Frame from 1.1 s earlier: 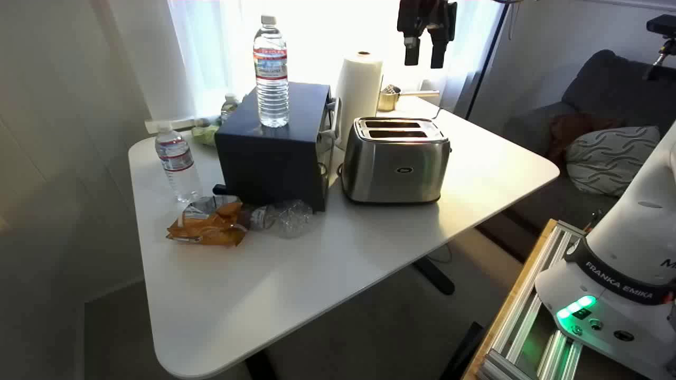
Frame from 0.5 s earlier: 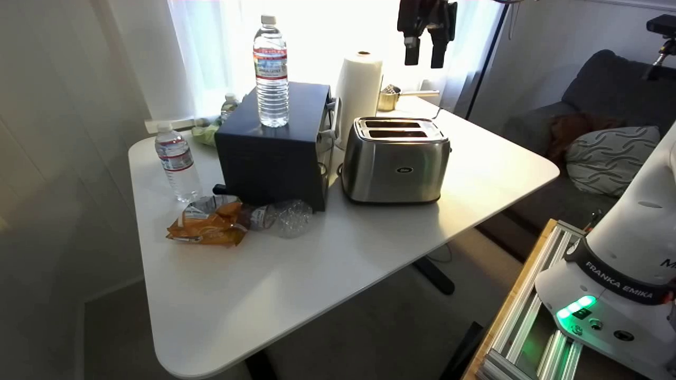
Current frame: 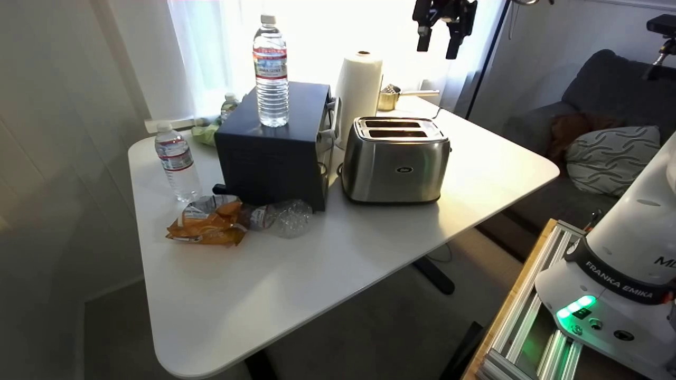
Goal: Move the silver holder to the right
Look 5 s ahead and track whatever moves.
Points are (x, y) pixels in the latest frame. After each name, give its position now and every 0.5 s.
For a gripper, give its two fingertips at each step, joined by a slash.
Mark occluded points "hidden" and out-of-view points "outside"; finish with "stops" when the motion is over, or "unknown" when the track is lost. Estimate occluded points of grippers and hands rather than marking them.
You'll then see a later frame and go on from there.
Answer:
gripper: (451, 59)/(424, 54) (461, 50)/(433, 42) (465, 62)/(437, 54) (444, 68)/(416, 61) (440, 70)/(412, 62) (433, 76)/(405, 67) (417, 79)/(391, 68) (408, 84)/(383, 74) (403, 90)/(381, 81) (392, 86)/(384, 82) (390, 85)/(387, 84)

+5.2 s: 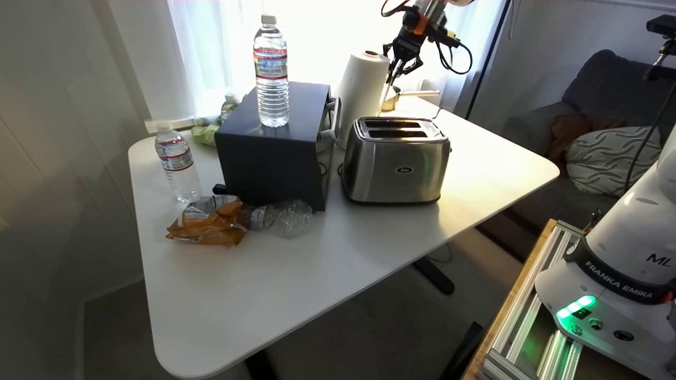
silver holder with paper towel roll: (360, 101) (367, 85) (369, 71) (368, 75) (367, 84) (367, 87) stops
gripper: (390, 85)/(388, 84) (402, 67)/(400, 66) (403, 52)/(402, 51) (404, 57)/(402, 56) (402, 66)/(401, 65) (402, 69)/(400, 68) (405, 67)/(393, 60) (408, 60)/(384, 50) (420, 49)/(393, 42) (439, 44)/(414, 41) (462, 57)/(447, 57)

